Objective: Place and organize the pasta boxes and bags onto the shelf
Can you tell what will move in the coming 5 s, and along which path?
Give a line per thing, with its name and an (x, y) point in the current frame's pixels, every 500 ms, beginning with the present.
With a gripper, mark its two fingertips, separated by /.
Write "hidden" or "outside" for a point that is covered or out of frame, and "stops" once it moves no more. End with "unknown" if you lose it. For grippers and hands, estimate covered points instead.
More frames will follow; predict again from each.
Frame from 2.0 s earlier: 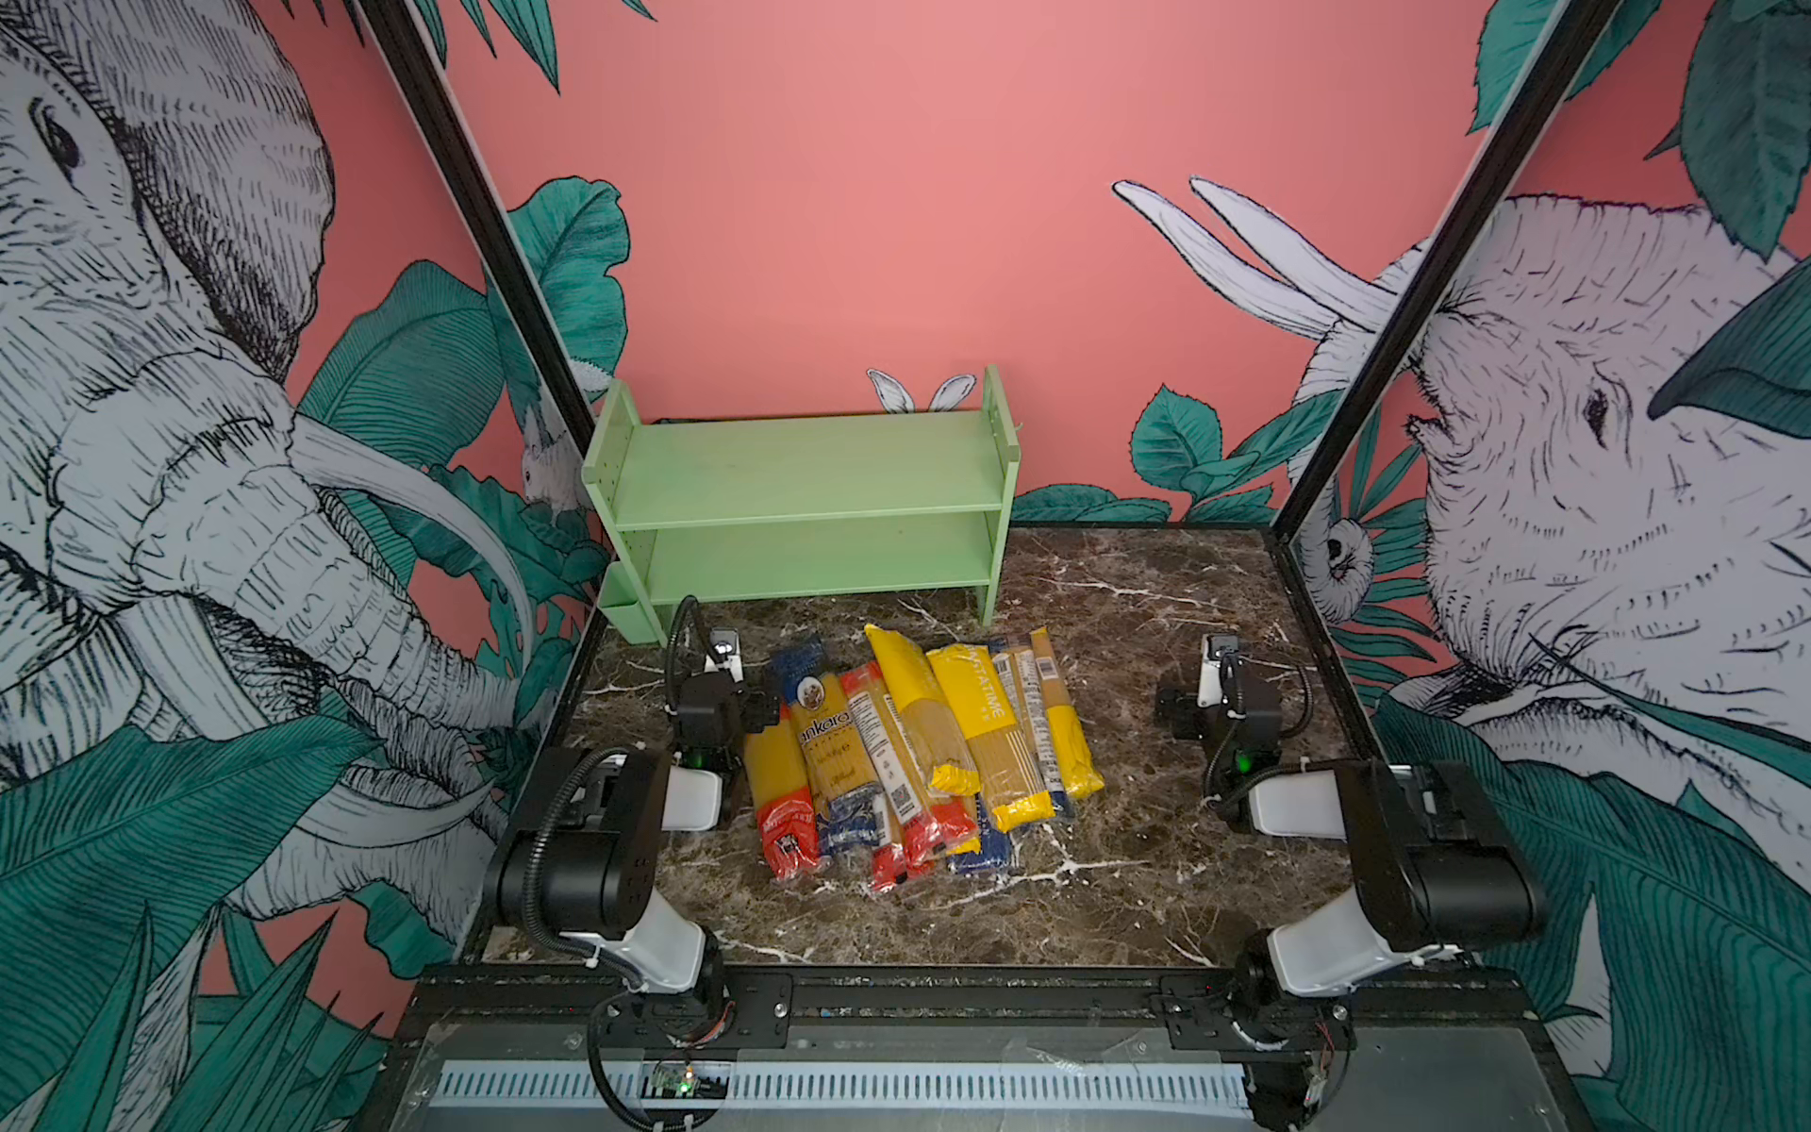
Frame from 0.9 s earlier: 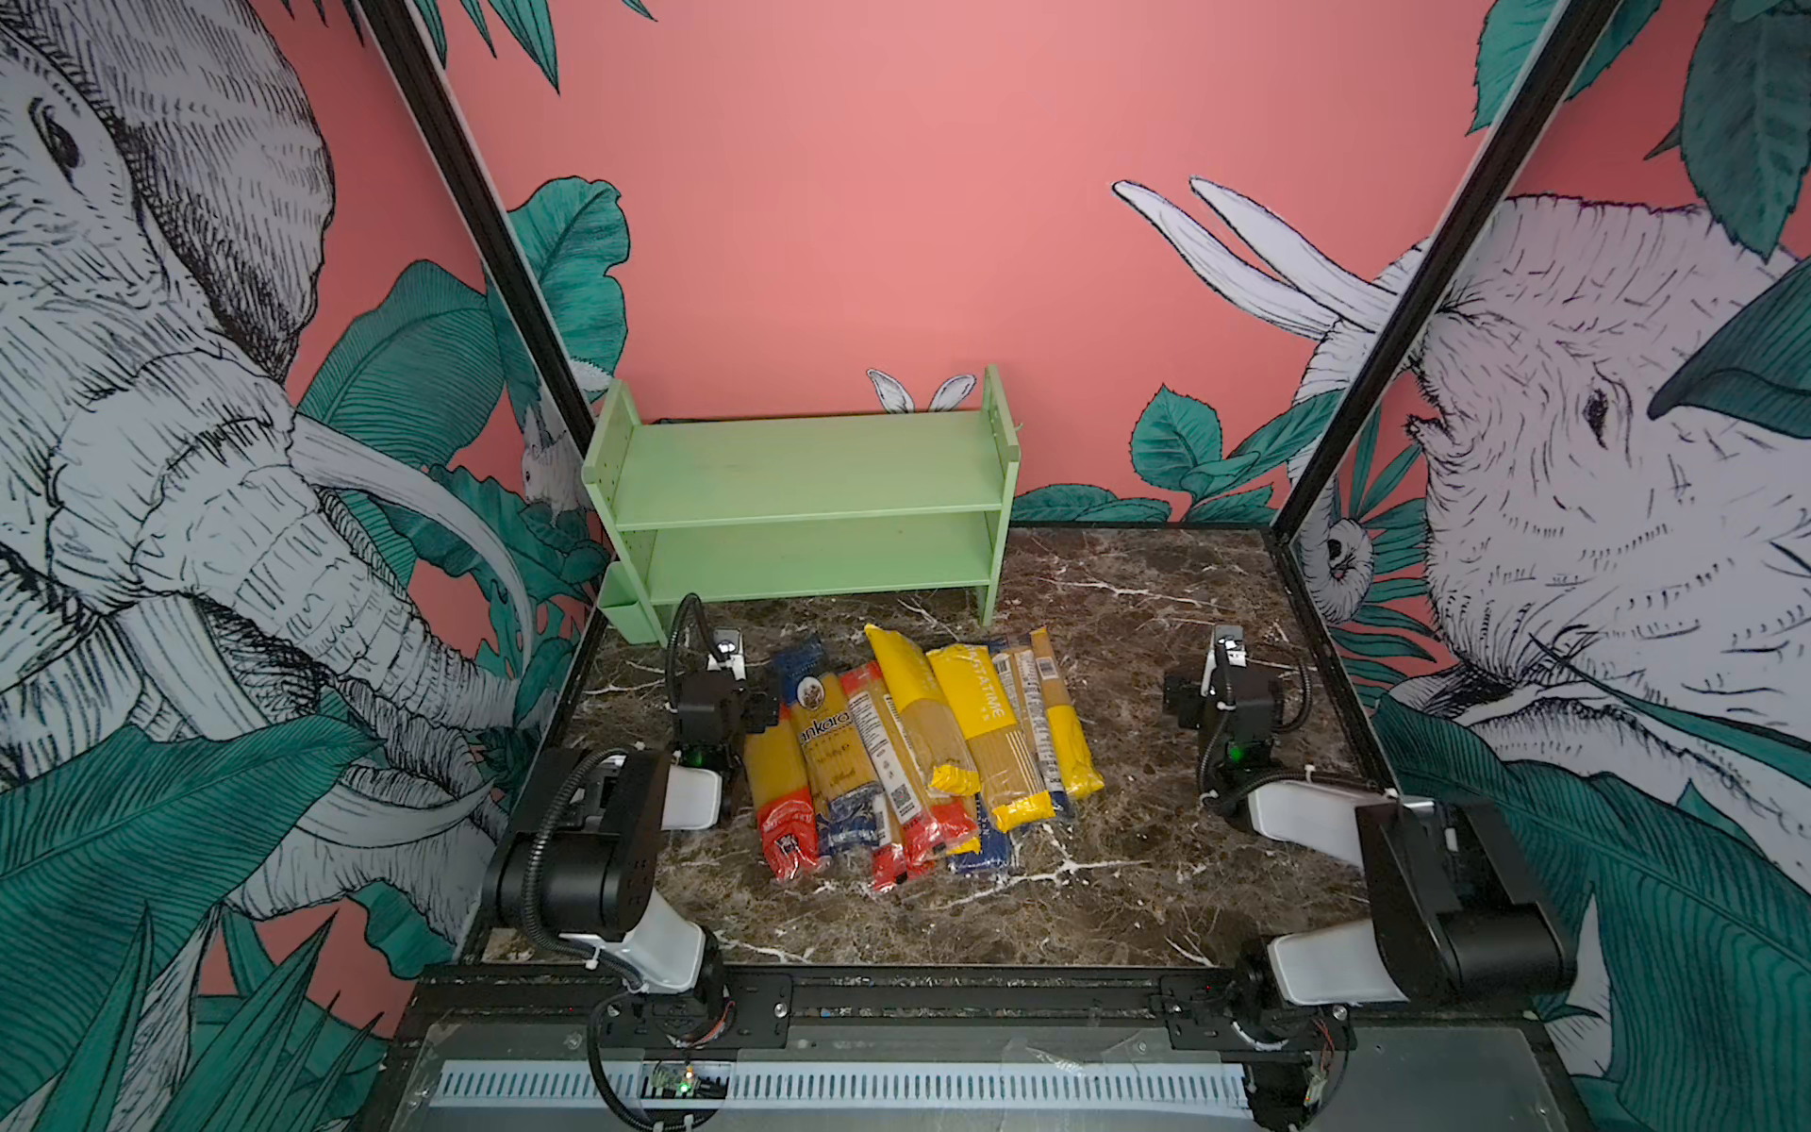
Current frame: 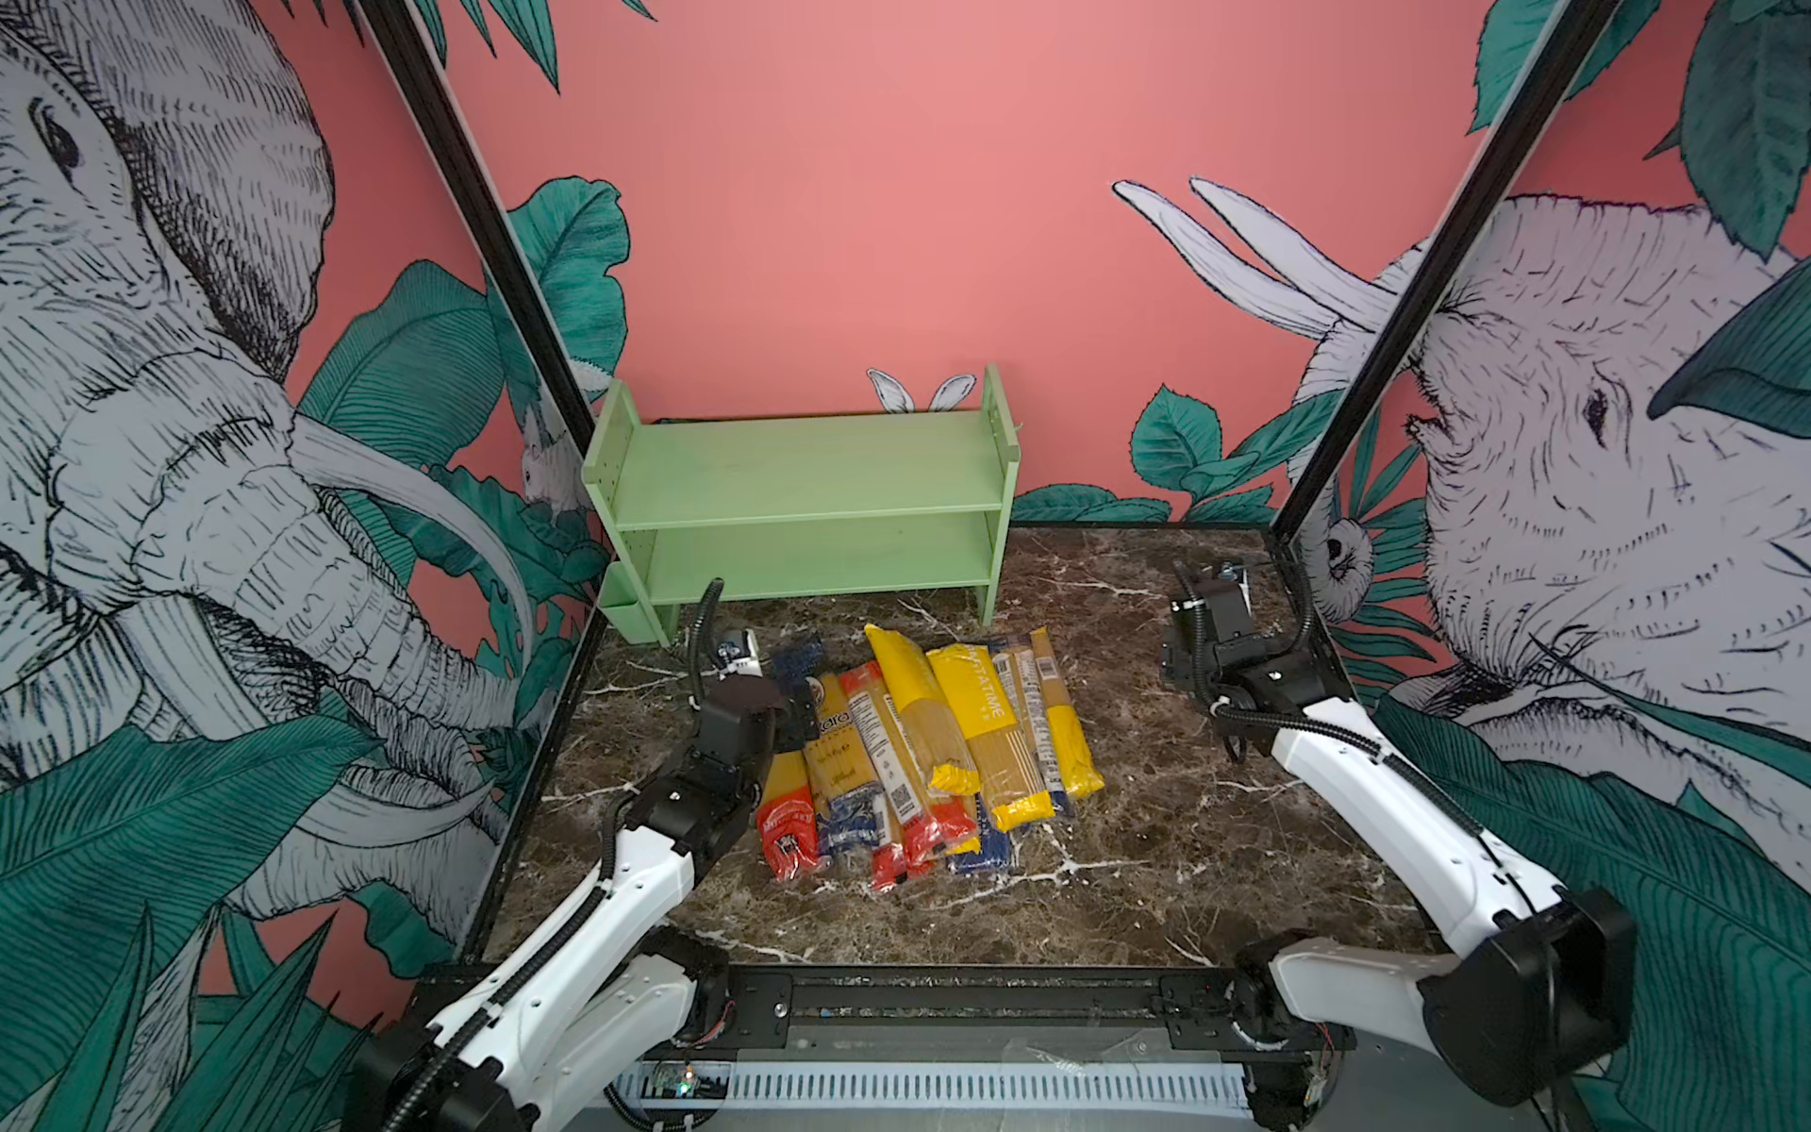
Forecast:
yellow pasta bag: (923, 710) (923, 710) (923, 710) (923, 710) (926, 710) (936, 702) (933, 704) (929, 682) (903, 645) (843, 577) (860, 479)
robot's left gripper: (739, 693)/(805, 683) (860, 732)/(930, 736) (910, 748)/(977, 750) (925, 750)/(991, 749) (932, 749)/(984, 747) (946, 744)/(964, 743) (923, 757)/(943, 759) (918, 739)/(938, 745) (888, 716)/(909, 723) (823, 660)/(848, 668) (854, 549)/(878, 552)
robot's right gripper: (1189, 642)/(1274, 648) (1174, 681)/(1262, 685) (1180, 705)/(1269, 709) (1176, 707)/(1264, 710) (1173, 709)/(1260, 712) (1173, 707)/(1260, 711) (1167, 700)/(1253, 704) (1157, 687)/(1242, 691) (1138, 676)/(1224, 676) (1124, 661)/(1210, 657) (1125, 631)/(1214, 626)

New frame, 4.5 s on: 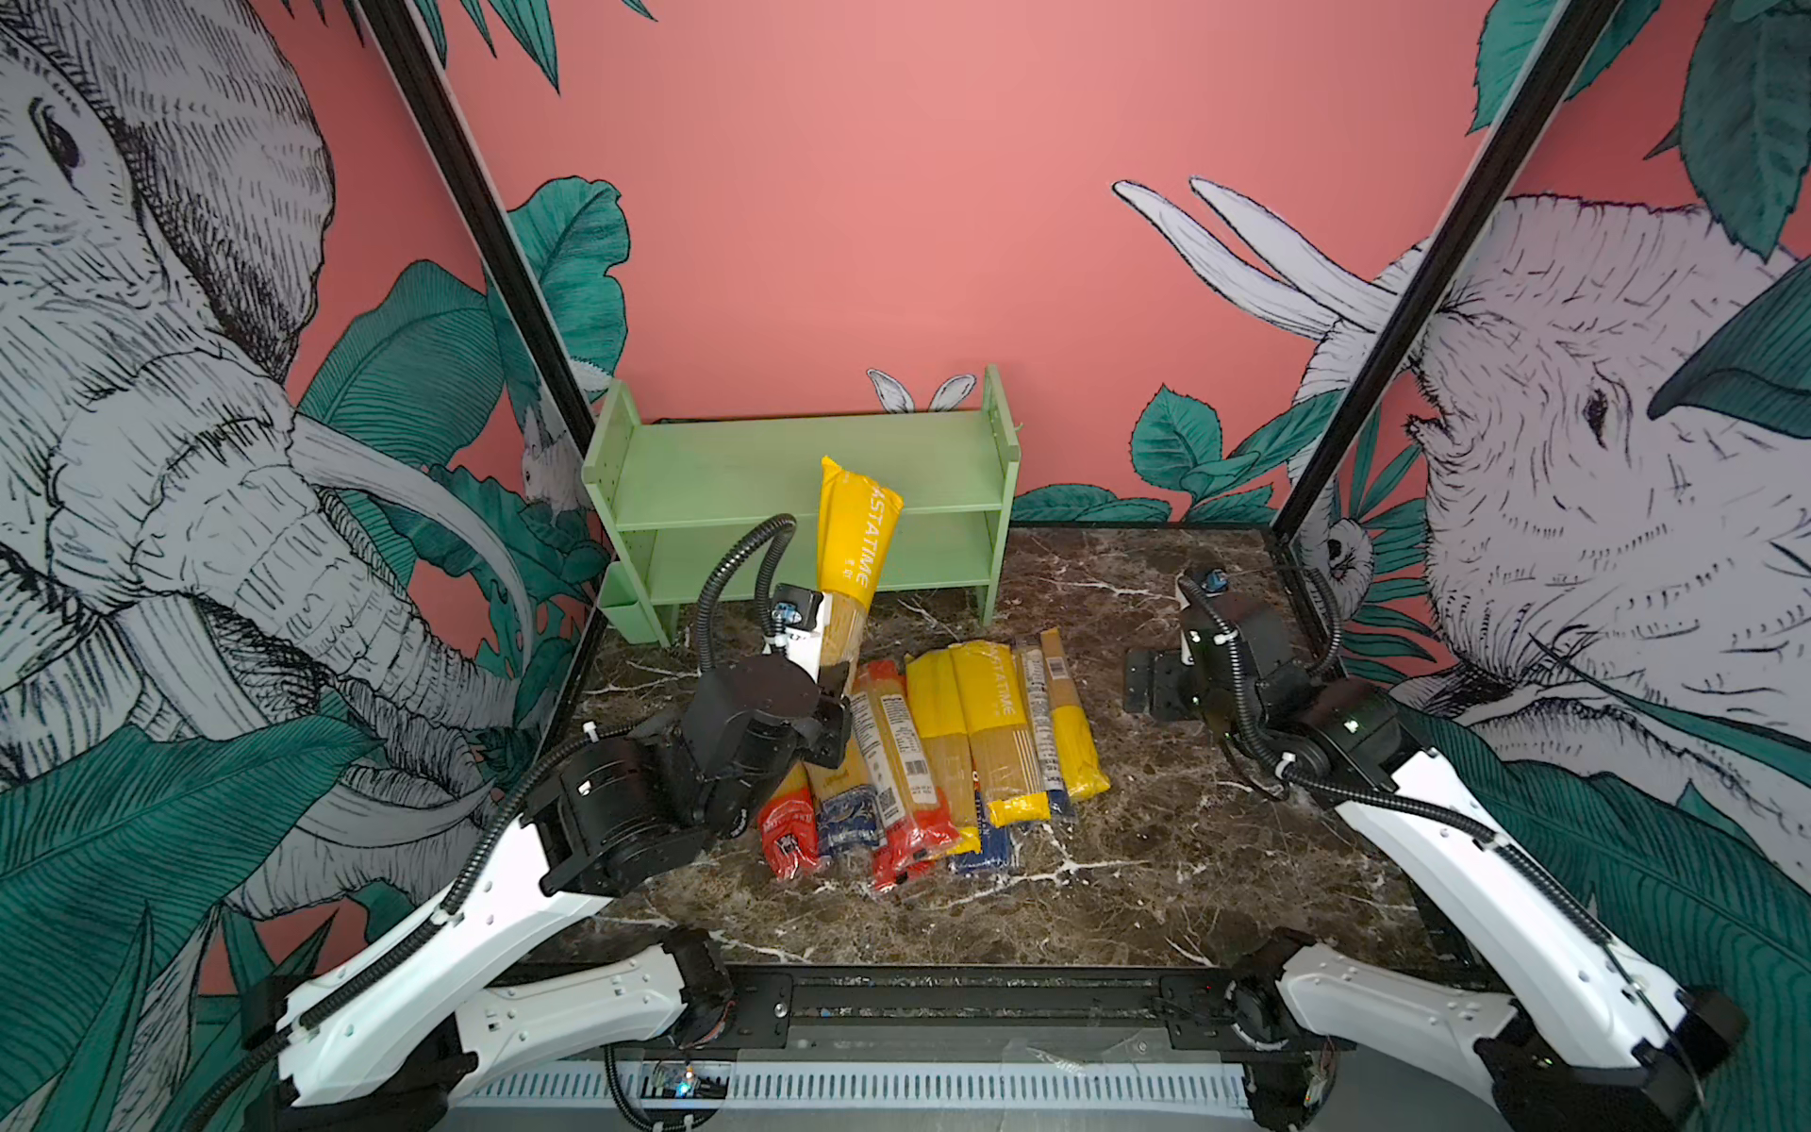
yellow pasta bag: (843, 577) (860, 479) (899, 454) (924, 427) (941, 425) (956, 435) stops
robot's left gripper: (823, 660)/(848, 668) (854, 549)/(878, 552) (899, 493)/(919, 491) (928, 461)/(946, 456) (946, 457)/(962, 449) (955, 460)/(987, 445) (957, 435)/(1001, 415) (893, 460)/(951, 443) (796, 616)/(861, 604) (788, 752)/(847, 735) (798, 785)/(855, 764)
robot's right gripper: (1124, 661)/(1210, 657) (1125, 631)/(1214, 626) (1059, 564)/(1149, 543) (1047, 563)/(1135, 538) (1061, 561)/(1151, 537) (1072, 567)/(1163, 544) (1083, 567)/(1175, 546) (1086, 591)/(1177, 570) (1077, 640)/(1165, 617) (1030, 708)/(1111, 676) (1014, 712)/(1094, 681)

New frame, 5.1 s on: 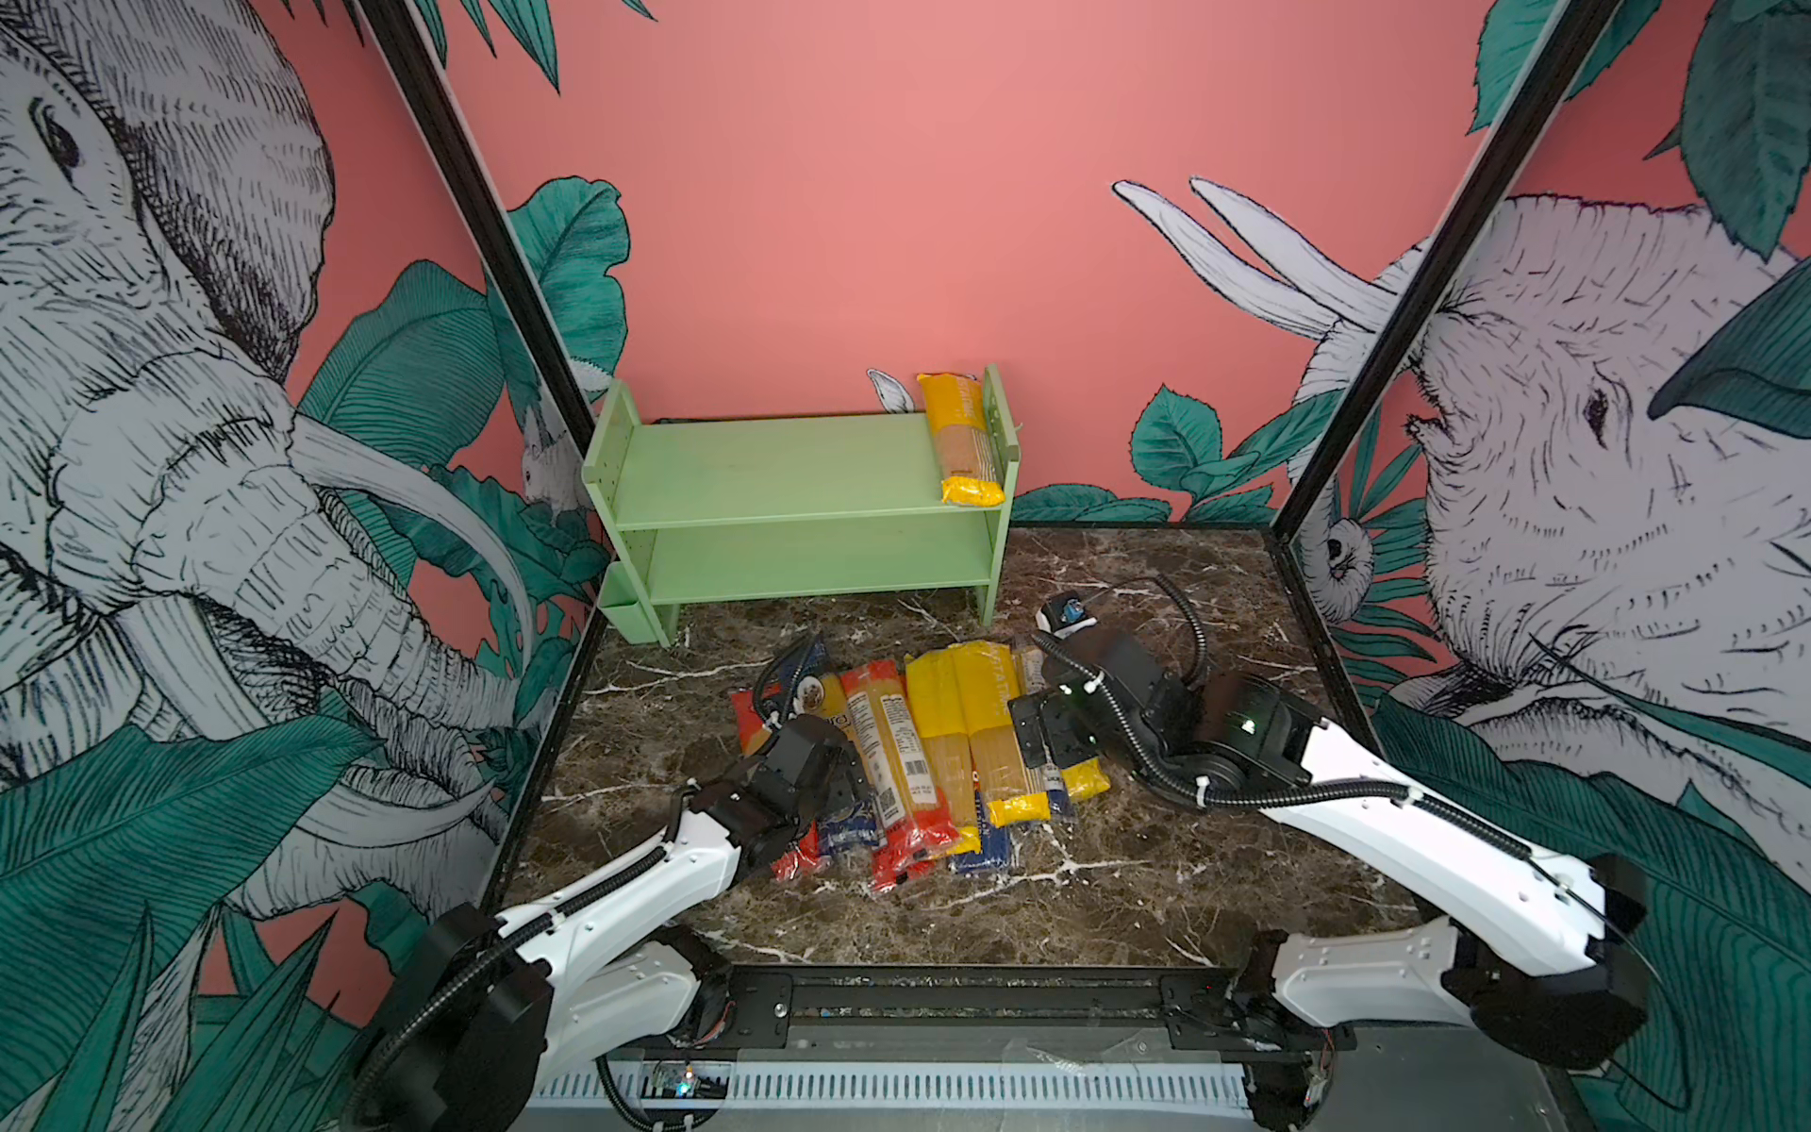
dark blue pasta bag: (812, 730) (812, 730) (806, 724) (798, 733) (782, 717) (756, 633) (813, 523) (873, 423) (904, 405) stops
robot's left gripper: (802, 783)/(859, 762) (809, 778)/(864, 756) (817, 766)/(845, 755) (798, 778)/(825, 770) (785, 768)/(812, 761) (737, 713)/(768, 708) (805, 579)/(836, 576) (869, 473)/(896, 468) (902, 449)/(927, 443) stops
robot's right gripper: (1013, 712)/(1094, 680) (1013, 711)/(1094, 680) (1008, 713)/(1088, 682) (1000, 715)/(1079, 682) (994, 711)/(1073, 679) (986, 696)/(1065, 663) (998, 675)/(1080, 640) (1017, 636)/(1104, 603) (1045, 614)/(1134, 587) stops

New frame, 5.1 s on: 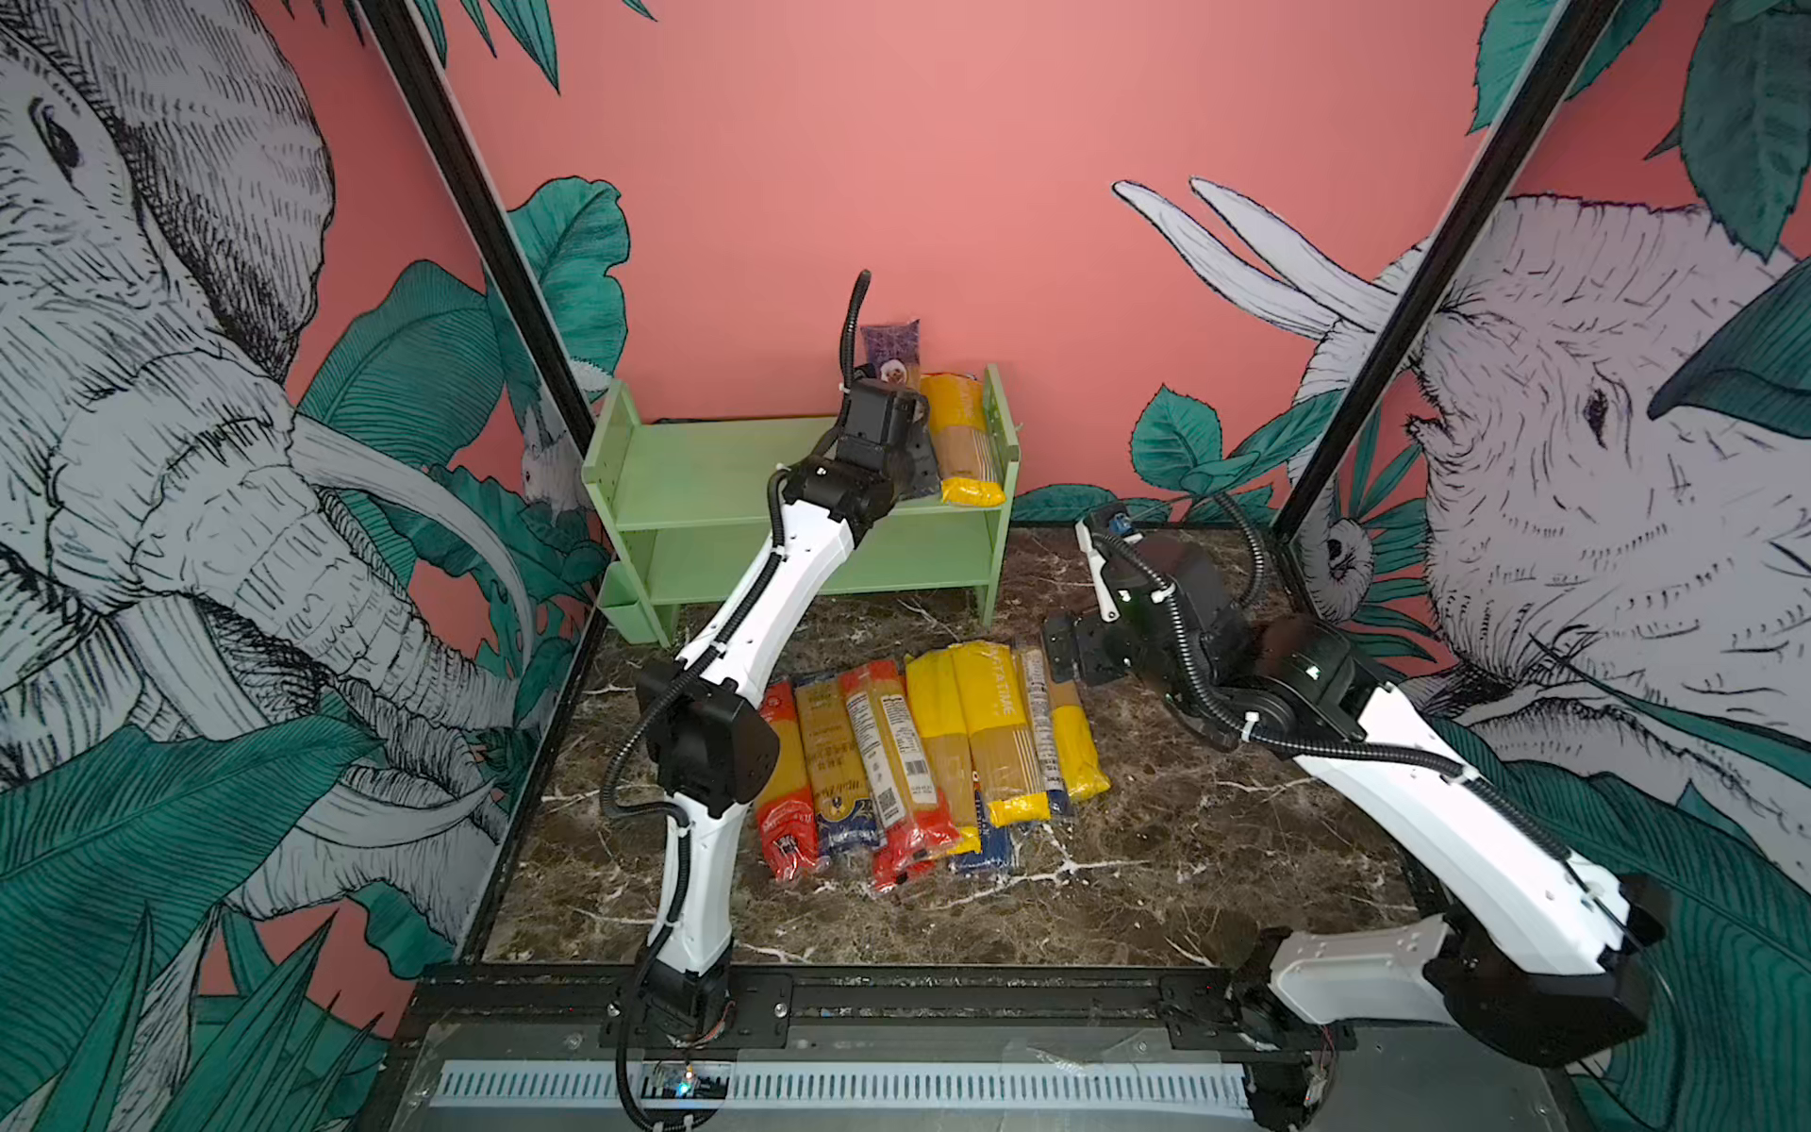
robot's left gripper: (896, 453)/(921, 447) (896, 460)/(922, 453) (885, 447)/(936, 432) (845, 459)/(905, 442) (770, 626)/(837, 612) (748, 774)/(810, 754) (757, 835)/(817, 812) (758, 837)/(818, 815) (753, 834)/(807, 811) (772, 813)/(792, 804) (753, 829)/(772, 823)
robot's right gripper: (1042, 621)/(1129, 593) (1043, 620)/(1129, 593) (1043, 623)/(1129, 595) (1049, 635)/(1135, 610) (1024, 687)/(1105, 655) (1006, 715)/(1085, 680) (1004, 716)/(1084, 681) (1009, 707)/(1088, 674) stops

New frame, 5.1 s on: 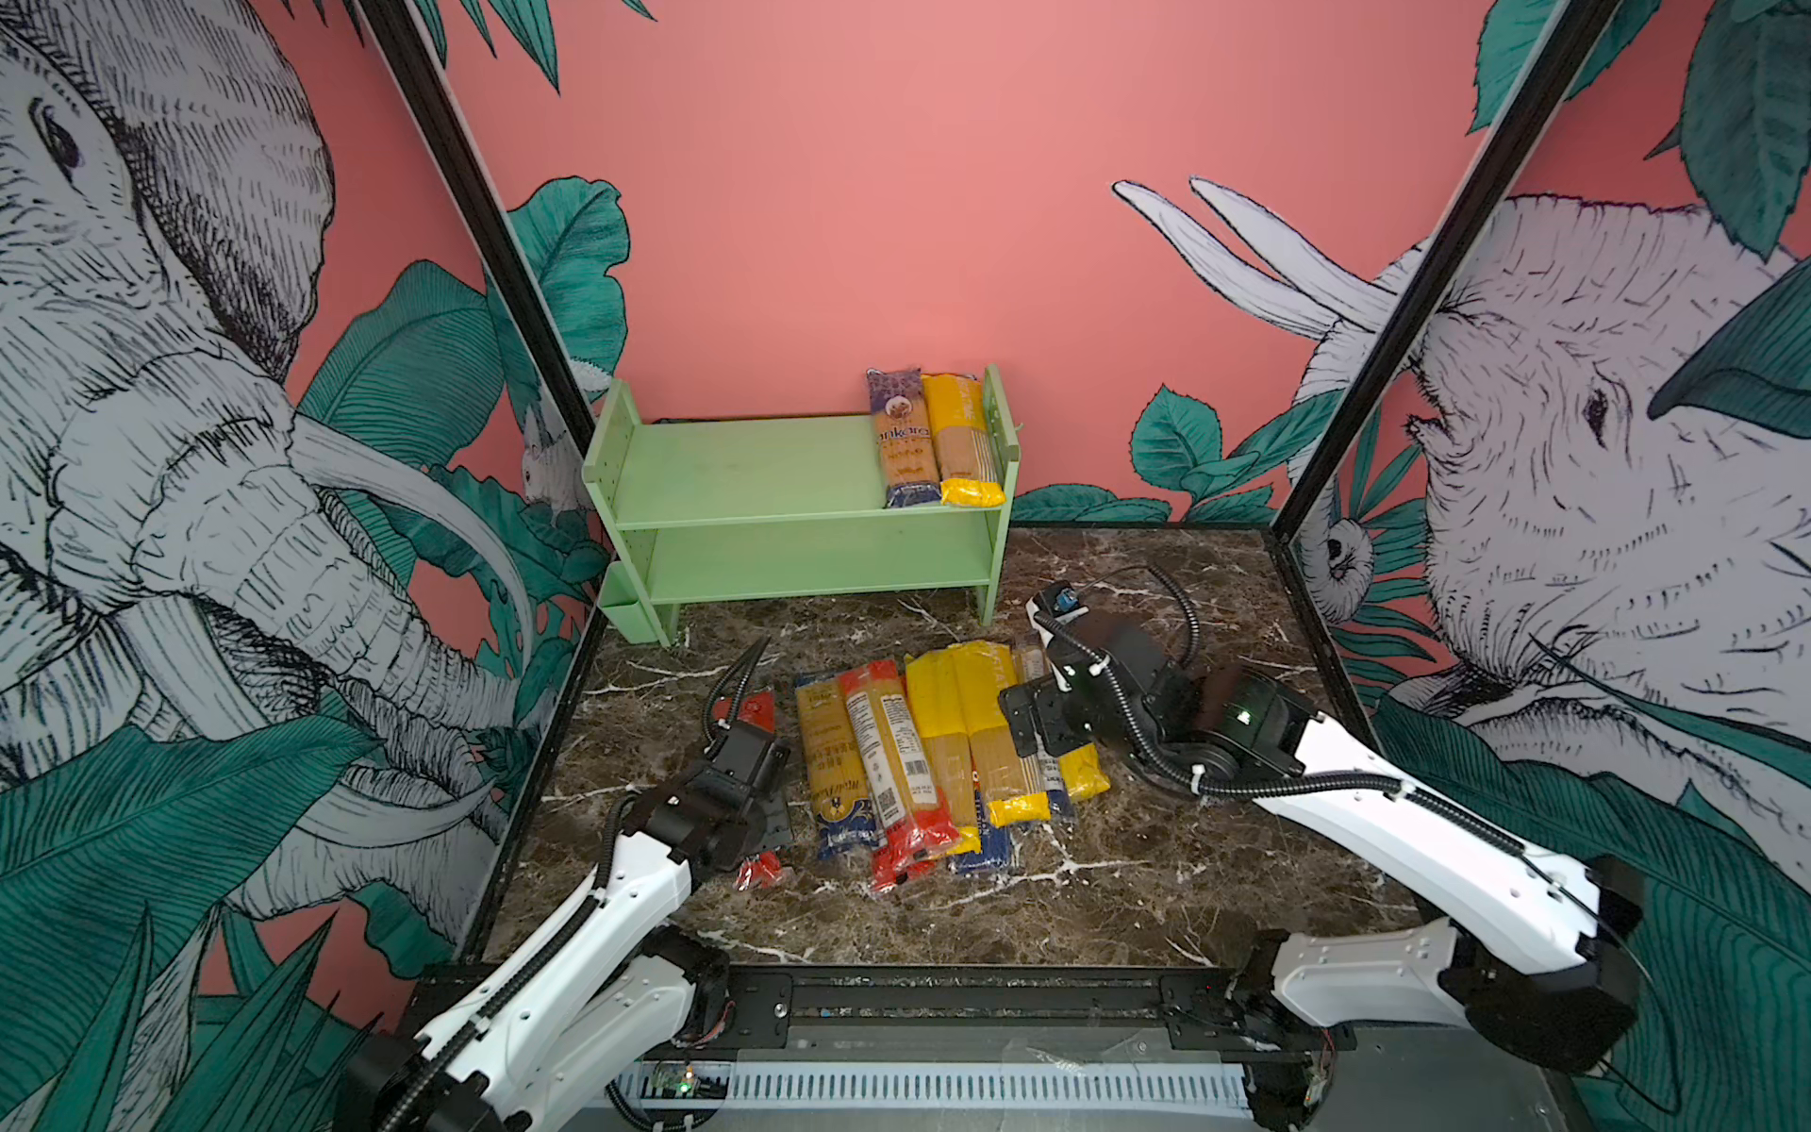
red pasta bag: (753, 787) (719, 747) (729, 641) (765, 522) (822, 427) (839, 408) (836, 407) (840, 417) (845, 428) stops
robot's left gripper: (748, 825)/(767, 819) (717, 793)/(737, 788) (689, 727)/(711, 723) (760, 562)/(782, 561) (819, 459)/(838, 457) (839, 454)/(856, 451) (837, 440)/(853, 436) (832, 433)/(875, 421) (823, 427)/(877, 412) (794, 498)/(859, 487) (795, 680)/(857, 672)
robot's right gripper: (1002, 701)/(1080, 669) (1001, 696)/(1079, 664) (1001, 686)/(1080, 654) (1004, 666)/(1085, 633) (1013, 634)/(1096, 602) (1030, 622)/(1115, 593) (1034, 619)/(1117, 592) (1034, 624)/(1117, 597) (1034, 626)/(1116, 600) (1036, 652)/(1116, 627) (1017, 713)/(1094, 683)

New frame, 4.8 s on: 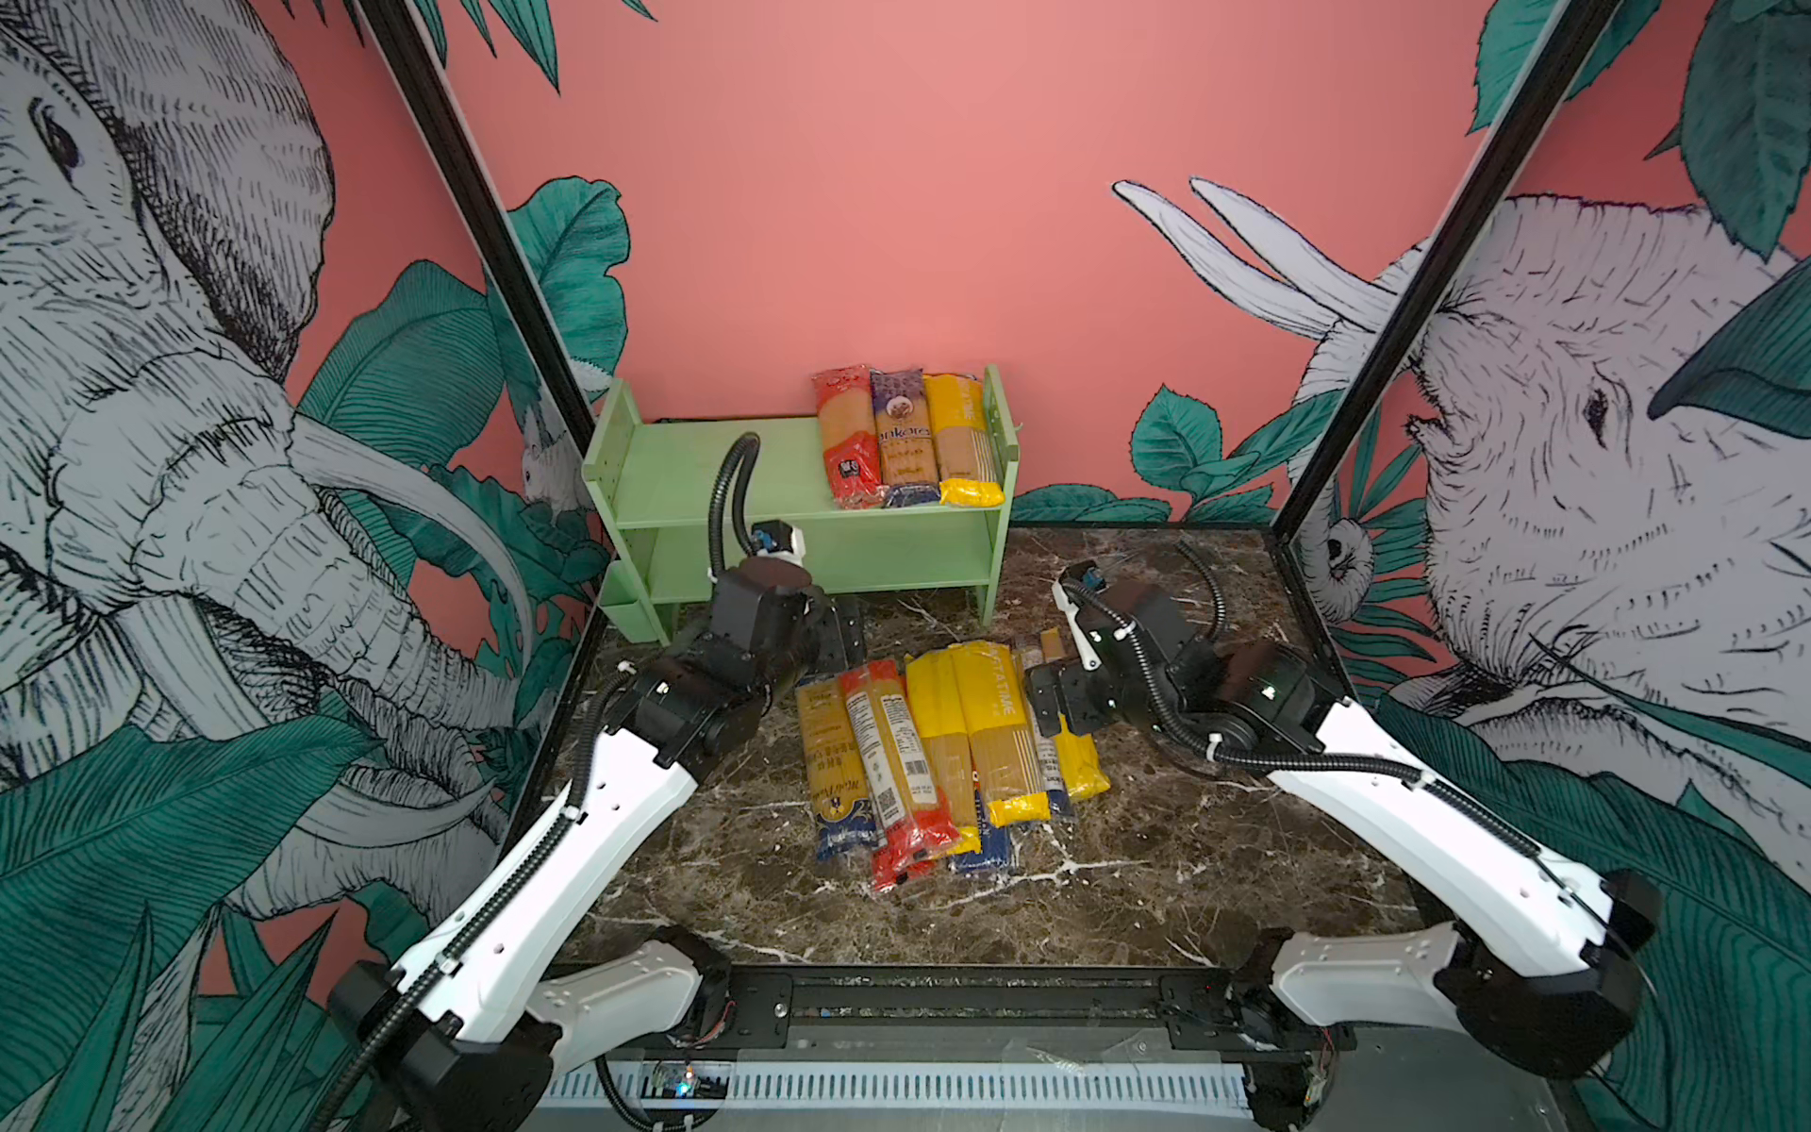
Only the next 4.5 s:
red pasta bag with white label: (897, 761) (897, 761) (897, 761) (897, 761) (897, 758) (900, 753) (877, 747) (818, 716) (744, 594) (764, 495)
robot's left gripper: (796, 614)/(860, 607) (808, 742)/(868, 733) (849, 773)/(911, 765) (872, 772)/(941, 764) (877, 776)/(923, 770) (890, 769)/(909, 767) (868, 766)/(888, 765) (807, 733)/(830, 732) (737, 623)/(764, 621) (758, 519)/(782, 516)
robot's right gripper: (1025, 686)/(1103, 658) (1008, 756)/(1085, 721) (1035, 775)/(1114, 743) (1057, 771)/(1137, 740) (1071, 769)/(1151, 741) (1066, 768)/(1146, 740) (1057, 762)/(1137, 733) (1033, 747)/(1112, 716) (1010, 712)/(1090, 678) (995, 660)/(1077, 625)

